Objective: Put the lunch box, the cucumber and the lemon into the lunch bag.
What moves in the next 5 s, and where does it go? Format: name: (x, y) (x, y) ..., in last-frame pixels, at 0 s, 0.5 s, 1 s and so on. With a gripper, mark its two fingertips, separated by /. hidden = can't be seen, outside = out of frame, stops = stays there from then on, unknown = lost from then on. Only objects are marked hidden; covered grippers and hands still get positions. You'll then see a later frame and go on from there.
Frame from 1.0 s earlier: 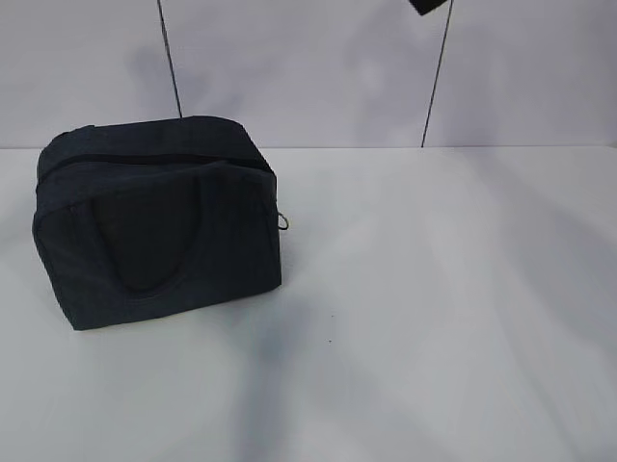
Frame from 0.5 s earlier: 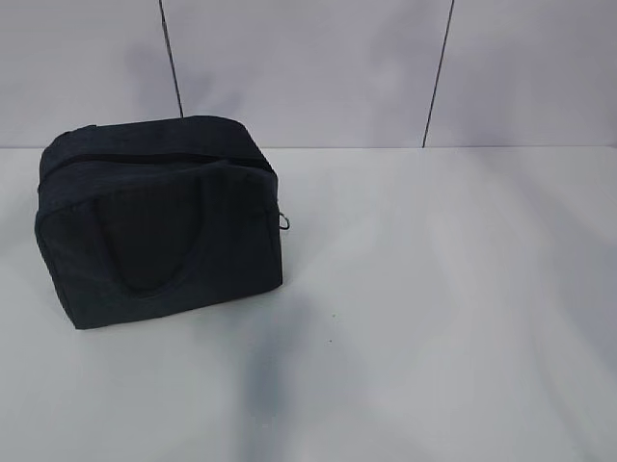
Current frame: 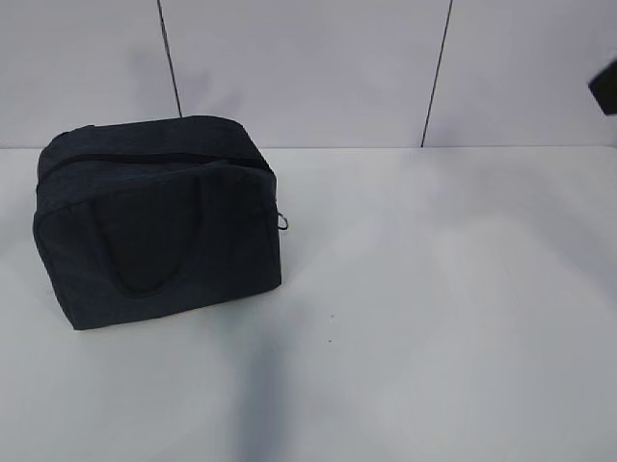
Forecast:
robot's right gripper: (607, 99)/outside outside outside stops

